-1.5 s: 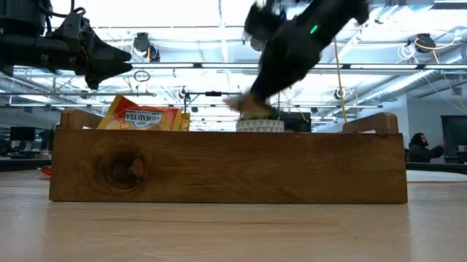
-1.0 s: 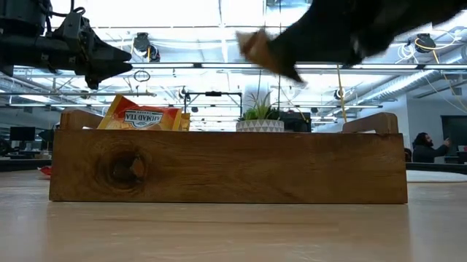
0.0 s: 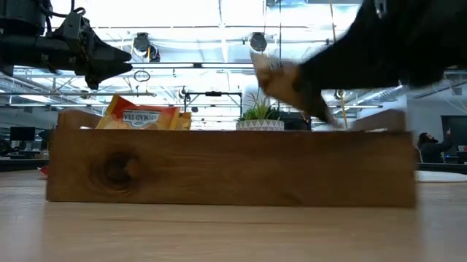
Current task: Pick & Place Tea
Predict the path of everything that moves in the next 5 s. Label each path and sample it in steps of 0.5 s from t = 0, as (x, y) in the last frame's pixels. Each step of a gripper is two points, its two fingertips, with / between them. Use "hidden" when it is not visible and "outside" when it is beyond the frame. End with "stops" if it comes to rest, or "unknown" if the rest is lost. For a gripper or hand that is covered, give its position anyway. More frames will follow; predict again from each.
brown Ahmad tea packet: (288, 87) (321, 57) (355, 26) (383, 87) (359, 109) (311, 106) (291, 109) (287, 108) (296, 104) hidden hidden
wooden tea box: (231, 166) (239, 167) (247, 169) (242, 167) (231, 164) (226, 163) stops
robot's right gripper: (285, 78)/(285, 78) outside outside (404, 133)/(403, 134) (340, 136)/(340, 136) (297, 75)/(297, 74) (285, 102)/(285, 101) (279, 103)/(283, 91) (286, 98)/(290, 78) (295, 89)/(299, 68) (277, 50)/(279, 41)

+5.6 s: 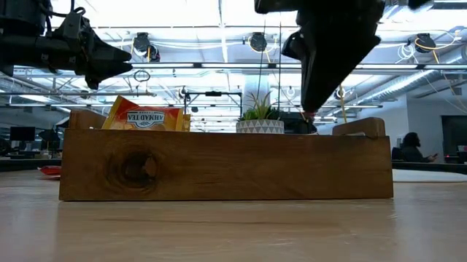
wooden tea box: (226, 163) (226, 163) (252, 163) (272, 164) (272, 164) (272, 164) (282, 164) (274, 162) (273, 162) (276, 162) (278, 163)
orange Ahmad tea packet: (140, 143) (140, 143) (164, 144) (182, 146) (182, 146) (182, 146) (189, 146) (192, 146) stops
robot's right gripper: (308, 112)/(308, 112) (316, 145)/(316, 145) (349, 184)/(349, 184) (328, 169)/(328, 169) (301, 133)/(301, 133) (307, 119)/(307, 119) (372, 187)/(372, 187) (334, 164)/(334, 164) (328, 160)/(328, 160) (321, 166)/(321, 166) (325, 172)/(325, 172)

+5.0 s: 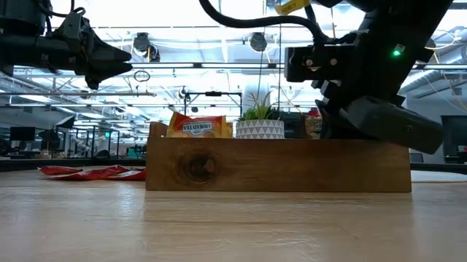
wooden tea box: (278, 163) (263, 162) stops
orange Ahmad tea packet: (195, 147) (181, 146) stops
robot's right gripper: (325, 172)/(325, 172) (296, 130)/(296, 130) (266, 69)/(266, 69) (223, 26)/(223, 26) (241, 95)/(241, 95) (260, 134)/(261, 141) (261, 148)/(264, 158) (259, 157)/(262, 166) (260, 165)/(263, 177) (260, 172)/(261, 177) (257, 174)/(257, 174)

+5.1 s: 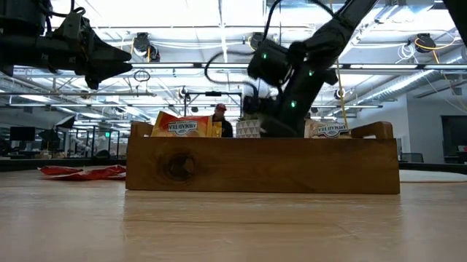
brown vanilla cinnamon tea packet: hidden hidden hidden hidden hidden hidden hidden hidden hidden (261, 127) (294, 92)
robot's right gripper: (255, 166)/(255, 166) (258, 174)/(258, 174) (259, 174)/(259, 174) (249, 127)/(250, 127) (249, 176)/(252, 168) (254, 176)/(256, 170) (250, 166)/(250, 165) (238, 168)/(240, 161) (243, 184)/(244, 180) (248, 148)/(248, 148) (273, 71)/(273, 71)

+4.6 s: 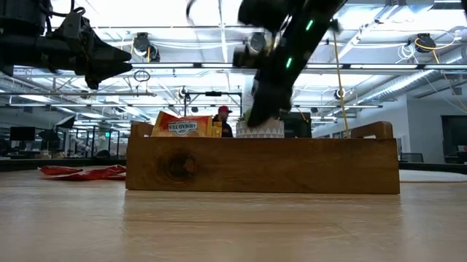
brown vanilla cinnamon tea packet: (261, 127) (302, 83) (332, 127) (340, 140) (341, 143) (341, 143) (343, 145) stops
wooden tea box: (263, 162) (263, 162) (271, 163) (280, 163) (282, 163) (282, 163) (284, 163) (287, 164) (292, 163) (298, 163) (290, 163)
orange Ahmad tea packet: (180, 146) (180, 146) (185, 146) (192, 146) (193, 146) (193, 146) (194, 146) (199, 147) (211, 149) (218, 150) (212, 149)
robot's right gripper: (250, 125)/(250, 125) (283, 85)/(283, 85) (310, 127)/(310, 127) (318, 140)/(316, 137) (314, 72)/(313, 73) (343, 125)/(343, 125) (346, 147)/(346, 147) (377, 195)/(377, 195) (352, 181)/(352, 181) (347, 170)/(347, 170) (321, 132)/(321, 132)

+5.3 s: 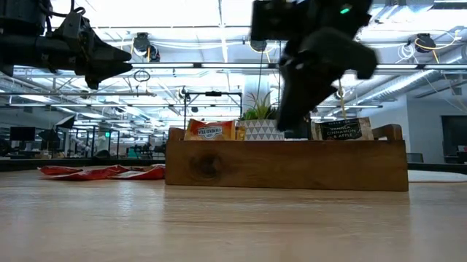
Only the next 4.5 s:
orange Ahmad tea packet: (208, 149) (208, 149) (202, 148) (196, 147) stops
robot's right gripper: (277, 133)/(277, 133) (249, 135)/(249, 135) (248, 148)/(248, 148) (238, 123)/(238, 123) (265, 125)/(267, 126) (278, 174)/(281, 171) (283, 185)/(285, 182) (279, 181)/(279, 181) (267, 163)/(267, 163) (265, 162)/(265, 162)

